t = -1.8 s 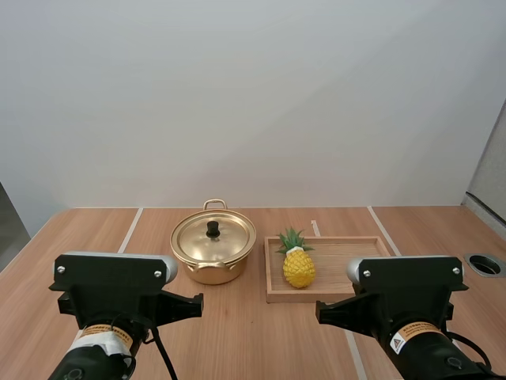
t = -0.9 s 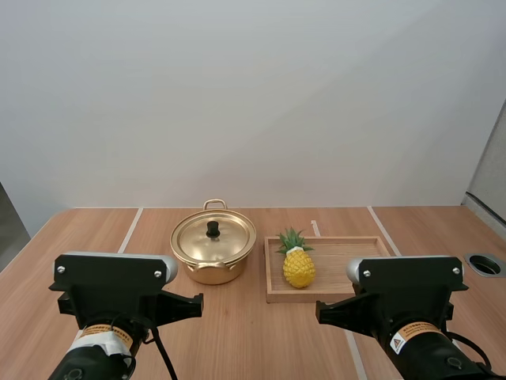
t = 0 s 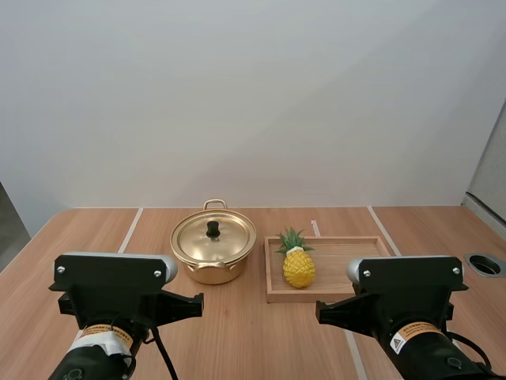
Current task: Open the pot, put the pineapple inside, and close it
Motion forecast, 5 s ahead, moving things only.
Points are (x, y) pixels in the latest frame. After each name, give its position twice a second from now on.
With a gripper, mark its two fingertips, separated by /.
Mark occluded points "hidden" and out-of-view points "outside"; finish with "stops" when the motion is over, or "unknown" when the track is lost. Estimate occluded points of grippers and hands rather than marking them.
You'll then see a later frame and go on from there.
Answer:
robot's left gripper: (156, 266)/(156, 266) (156, 266)/(156, 266) (142, 267)/(164, 266) (119, 255)/(170, 252) (59, 85)/(145, 98) (145, 129)/(195, 147) (196, 195)/(228, 217) (202, 210)/(227, 230) (198, 196)/(222, 216) (200, 200)/(222, 221) (204, 204)/(225, 223)
robot's right gripper: (359, 278)/(359, 278) (358, 278)/(358, 278) (358, 278)/(358, 278) (346, 275)/(392, 266) (379, 111)/(457, 90) (348, 178)/(396, 162) (307, 205)/(346, 188) (303, 209)/(341, 193) (301, 199)/(341, 187) (287, 217)/(324, 211) (287, 217)/(324, 212)

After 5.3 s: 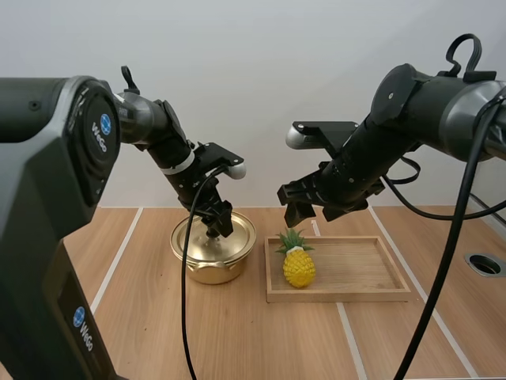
yellow toy pineapple: (297, 260) (297, 260) (297, 260) (297, 260) (297, 260) (297, 260) (297, 260) (298, 260) (297, 250) (296, 225) (311, 100)
robot's left gripper: (208, 213)/(228, 229) (204, 222)/(223, 239) (209, 222)/(227, 239) (206, 226)/(214, 232) (211, 120)/(221, 127) outside outside outside outside outside outside
robot's right gripper: (287, 217)/(324, 212) (287, 218)/(324, 212) (286, 218)/(323, 212) (285, 217)/(322, 211) (286, 218)/(322, 211) (288, 213)/(324, 205) (287, 243)/(319, 237) (281, 253)/(312, 248) (280, 268)/(309, 262) (279, 253)/(306, 248) (286, 111)/(318, 103)

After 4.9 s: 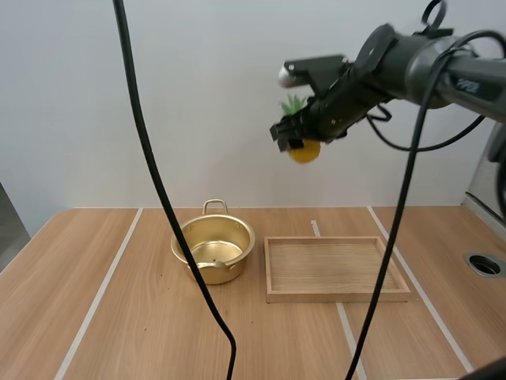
yellow toy pineapple: (300, 133) (308, 61) (247, 126) (230, 205) (213, 232) (222, 240) (220, 243) (217, 245) stops
robot's right gripper: (280, 147)/(310, 140) (308, 18)/(351, 12) (228, 127)/(257, 118) (221, 230)/(237, 215) (201, 245)/(217, 228) (212, 254)/(229, 238) (212, 258)/(230, 242) (208, 225)/(227, 204) (257, 63)/(295, 46) outside outside

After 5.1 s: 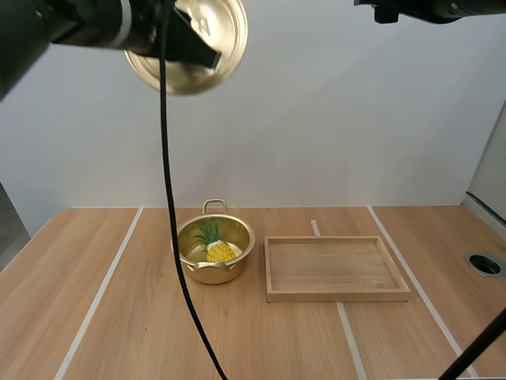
gold pot lid with black knob: (186, 37) (219, 171) (219, 218) (212, 224) (212, 236) stops
robot's left gripper: (171, 24)/(189, 33) (213, 169)/(223, 174) (211, 213)/(220, 218) (205, 213)/(213, 218) (205, 228)/(213, 234) (194, 208)/(216, 225) outside/(191, 12) outside (36, 32)/(122, 35) (84, 139)/(153, 145) (127, 235)/(178, 236)
robot's right gripper: outside (369, 20)/(426, 14) (367, 23)/(424, 17) (367, 23)/(424, 17) (368, 22)/(425, 16) (368, 22)/(425, 16) (369, 25)/(426, 15) (366, 29)/(423, 17) (359, 26)/(415, 13) (340, 79)/(389, 73) (330, 166)/(372, 162)

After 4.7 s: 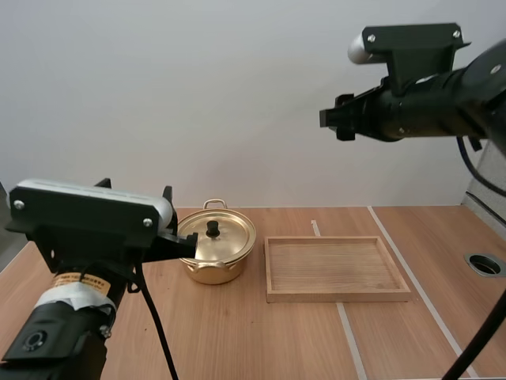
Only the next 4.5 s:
robot's left gripper: (101, 167)/(163, 172) (130, 247)/(180, 247) (124, 270)/(173, 267) (121, 269)/(171, 268) (131, 273)/(179, 268) (128, 267)/(177, 274) (140, 269)/(169, 273) (157, 270)/(157, 270) stops
robot's right gripper: (333, 104)/(379, 101) (328, 182)/(369, 179) (327, 212)/(367, 209) (315, 230)/(354, 225) (343, 189)/(344, 189) (371, 202)/(371, 202) (362, 267)/(362, 267) (360, 277)/(360, 277) stops

